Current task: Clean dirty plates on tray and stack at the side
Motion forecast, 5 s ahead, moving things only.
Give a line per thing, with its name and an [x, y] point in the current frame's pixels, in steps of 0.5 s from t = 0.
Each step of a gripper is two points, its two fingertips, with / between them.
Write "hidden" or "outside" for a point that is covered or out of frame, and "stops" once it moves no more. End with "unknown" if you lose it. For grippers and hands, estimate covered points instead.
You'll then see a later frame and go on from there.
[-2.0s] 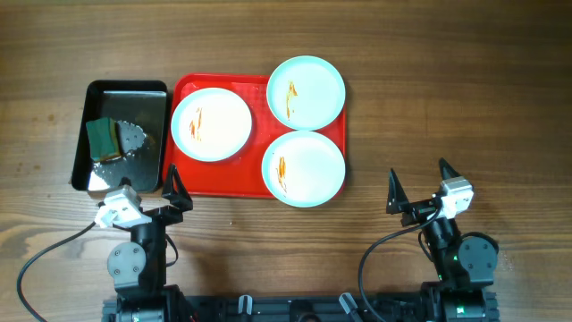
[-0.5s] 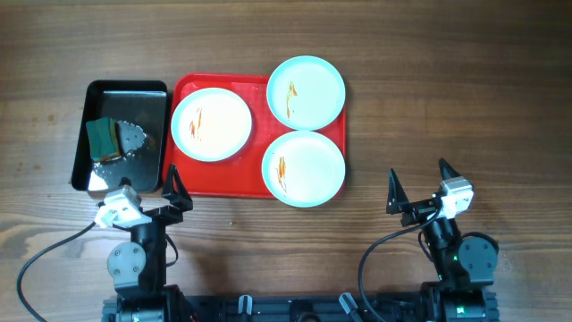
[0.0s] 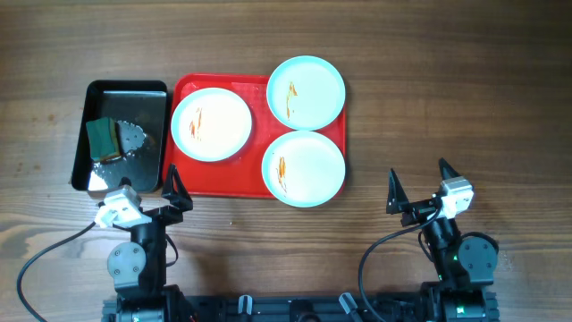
green and yellow sponge: [104, 140] [104, 140] [104, 140] hidden hidden hidden hidden [109, 144] [125, 125] [141, 105] [156, 86]
robot's left gripper: [128, 178]/[170, 165] [128, 178]/[170, 165] [124, 170]/[168, 160] [114, 143]/[159, 129] [136, 104]/[178, 87] [102, 143]/[133, 111] [88, 134]/[119, 117] [92, 143]/[120, 132] [109, 141]/[110, 141] [115, 135]/[116, 135] [156, 91]/[156, 91]
robot's right gripper: [392, 170]/[438, 159] [392, 170]/[438, 159] [393, 167]/[442, 151] [384, 99]/[433, 74] [359, 56]/[393, 40] [290, 45]/[327, 31] [229, 84]/[258, 66] [231, 87]/[261, 71] [234, 91]/[264, 75] [243, 88]/[267, 80] [250, 92]/[273, 89]

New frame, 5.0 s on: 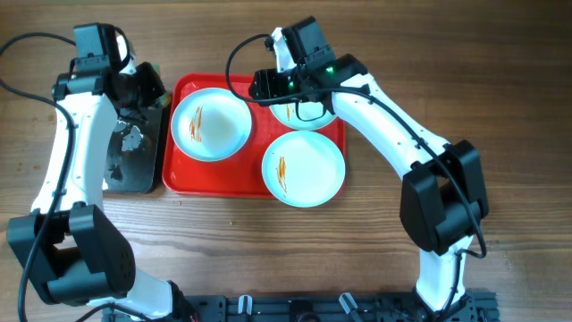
light blue plate: [211, 124] [211, 124] [211, 124] [211, 124] [210, 125] [210, 126] [211, 130] [209, 136] [211, 130] [214, 127] [210, 138]
green and yellow sponge: [156, 86] [151, 79] [133, 60] [130, 59] [153, 73] [175, 87] [192, 113] [200, 140] [202, 134] [205, 128] [196, 145]
robot's left gripper: [156, 91]/[156, 91] [154, 85]/[154, 85] [130, 62]/[130, 62] [144, 76]/[144, 76] [158, 82]/[158, 82] [178, 93]/[178, 93] [199, 130]/[199, 130] [201, 142]/[201, 142] [189, 140]/[190, 140] [214, 107]/[214, 107] [186, 151]/[187, 151]
robot's right gripper: [250, 92]/[273, 89] [247, 95]/[269, 92] [241, 88]/[267, 89] [249, 89]/[276, 88] [243, 129]/[258, 130] [248, 125]/[249, 125] [250, 127]/[251, 127] [247, 129]/[247, 129] [247, 129]/[247, 130] [252, 124]/[252, 124] [246, 129]/[246, 129]

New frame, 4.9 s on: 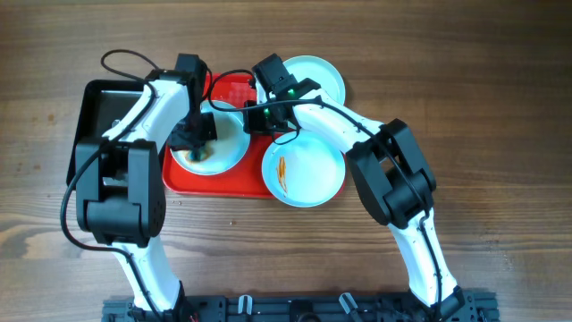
light blue plate: [210, 138] [211, 140] [209, 125] [210, 126] [221, 116] [232, 114] [240, 104] [240, 104] [366, 86] [400, 111] [401, 133]
green and yellow sponge: [197, 145] [195, 147] [192, 121] [188, 122] [215, 100] [183, 75] [164, 60] [164, 63] [166, 69] [169, 70] [171, 69]
robot's left gripper: [197, 149]/[197, 149] [197, 137]/[197, 137] [203, 108]/[203, 108] [184, 130]/[184, 130] [233, 104]/[233, 104] [168, 65]/[168, 65] [164, 65]/[164, 65] [165, 68]/[165, 68] [168, 77]/[168, 77] [171, 75]/[171, 75] [175, 74]/[175, 74]
robot's right gripper: [246, 129]/[246, 129] [247, 127]/[247, 127] [247, 126]/[247, 126] [246, 128]/[246, 128] [254, 122]/[254, 122] [260, 127]/[261, 127] [269, 101]/[269, 101] [263, 92]/[264, 92] [412, 72]/[412, 72] [438, 142]/[445, 146] [375, 126]/[394, 133]

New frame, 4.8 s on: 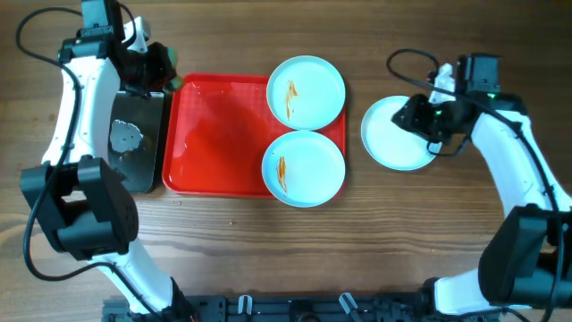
light blue plate: [303, 168] [303, 168] [300, 170] [283, 181] [213, 157] [225, 144] [222, 140] [220, 134] [217, 136] [217, 141] [221, 141]
green and yellow sponge: [171, 69] [171, 68] [171, 68] [170, 69] [170, 69] [171, 73] [178, 93] [191, 118] [194, 122] [198, 134] [204, 135]
robot's left gripper: [173, 74]/[173, 74] [174, 74]/[175, 74] [173, 74]/[173, 74] [172, 74]/[172, 74] [172, 74]/[172, 74] [172, 76]/[172, 76] [182, 100]/[183, 100] [199, 126]/[199, 126] [224, 145]/[224, 145] [190, 128]/[190, 128] [218, 157]/[218, 157]
robot's right gripper: [394, 119]/[408, 125] [340, 132]/[360, 137] [336, 171]/[346, 174] [323, 187]/[325, 188] [256, 156]/[256, 156] [252, 133]/[267, 130] [262, 138]/[262, 138] stops

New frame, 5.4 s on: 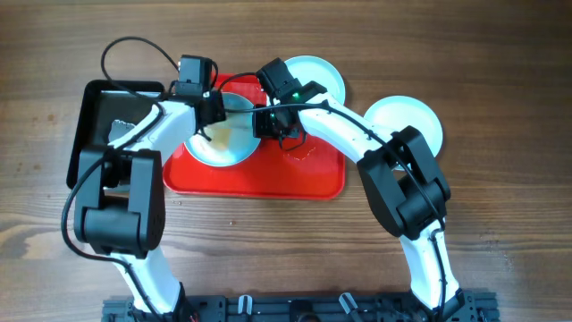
light blue plate: [221, 130] [220, 137] [223, 121] [219, 140] [211, 148] [250, 108] [247, 96] [239, 110] [231, 125] [226, 135] [234, 128]
green and yellow sponge: [210, 114] [204, 135] [208, 118] [204, 111] [188, 115] [183, 109] stops
robot's left gripper: [207, 110]/[207, 110] [201, 135]/[201, 135] [203, 117]/[204, 117] [198, 111]/[198, 111] [185, 115]/[185, 115] [180, 110]/[180, 110] stops
robot's right gripper: [260, 132]/[261, 132] [259, 134]/[259, 134] [260, 133]/[260, 133] [257, 134]/[258, 134] [249, 144]/[249, 144] [300, 100]/[300, 100] [278, 98]/[278, 98] [260, 127]/[261, 127] [238, 115]/[253, 109] [241, 123]/[251, 118] [237, 107]/[252, 96]

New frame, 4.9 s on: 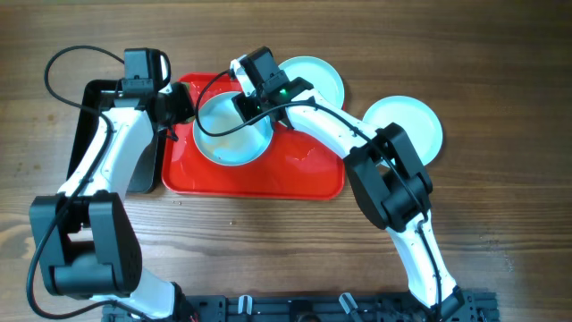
light blue plate: [233, 129] [235, 125] [230, 124] [220, 122] [221, 119] [218, 117] [218, 119] [227, 115] [244, 100] [272, 92] [317, 95]
green and yellow sponge: [183, 106] [184, 106] [185, 109] [186, 115] [207, 123] [196, 117] hidden [190, 109] [181, 108] [176, 108] [176, 108]
robot's left gripper: [183, 107]/[183, 107] [183, 107]/[183, 107] [183, 107]/[183, 107] [185, 116]/[185, 116] [209, 128]/[209, 128] [190, 120]/[190, 120] [189, 81]/[189, 81] [181, 108]/[181, 108] [172, 110]/[172, 109] stops
robot's right gripper: [237, 107]/[252, 97] [239, 95]/[255, 83] [249, 107]/[258, 101] [257, 121]/[257, 121] [257, 120]/[257, 120] [256, 120]/[256, 120] [255, 120]/[255, 120] [254, 124]/[254, 124] [294, 101]/[294, 101] [288, 85]/[288, 85] [324, 97]/[324, 97]

